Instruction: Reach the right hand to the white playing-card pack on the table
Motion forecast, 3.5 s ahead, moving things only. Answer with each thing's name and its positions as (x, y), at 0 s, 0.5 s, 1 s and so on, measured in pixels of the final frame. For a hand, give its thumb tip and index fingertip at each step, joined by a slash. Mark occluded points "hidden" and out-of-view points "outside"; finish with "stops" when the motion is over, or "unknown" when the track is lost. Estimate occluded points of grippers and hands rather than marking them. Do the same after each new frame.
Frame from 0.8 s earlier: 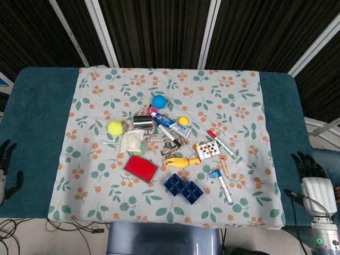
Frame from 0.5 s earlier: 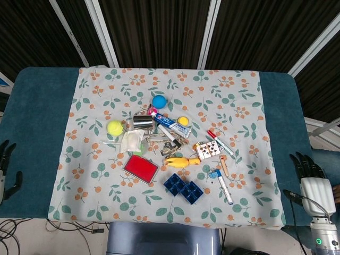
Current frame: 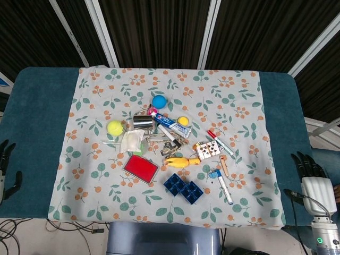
white playing-card pack: (208, 150) (208, 150) (208, 150) (208, 150) (208, 150) (208, 150) (207, 147) (208, 142)
right robot hand: (284, 191)/(292, 154) (272, 184)/(274, 148) (237, 170)/(235, 141) (208, 159)/(204, 137) (206, 159)/(203, 140) (204, 157)/(202, 141) (204, 155)/(201, 139) (205, 150)/(204, 132)

